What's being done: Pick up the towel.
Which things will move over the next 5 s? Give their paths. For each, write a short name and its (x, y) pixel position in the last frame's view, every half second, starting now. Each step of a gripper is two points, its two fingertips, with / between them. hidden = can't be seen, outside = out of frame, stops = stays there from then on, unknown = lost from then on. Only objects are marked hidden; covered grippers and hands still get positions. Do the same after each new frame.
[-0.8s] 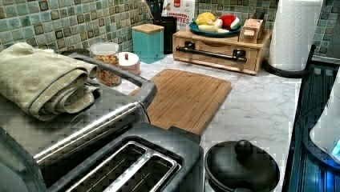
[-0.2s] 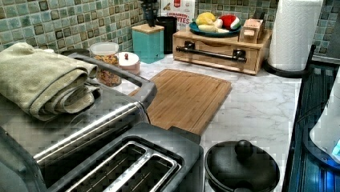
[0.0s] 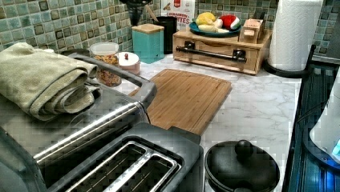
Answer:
folded green towel: (45, 80) (45, 80) (45, 80) (45, 80) (45, 80) (45, 80) (45, 80) (43, 81) (38, 83) (32, 85) (25, 76)
black robot gripper: (133, 25)/(136, 24) (108, 10)/(120, 12) (90, 0)/(113, 6) (80, 0)/(112, 11) (49, 0)/(83, 15) (36, 27)/(70, 38) (35, 50)/(68, 55) (35, 62)/(70, 59) (27, 69)/(61, 61) (22, 72)/(45, 61) (13, 64)/(30, 54)

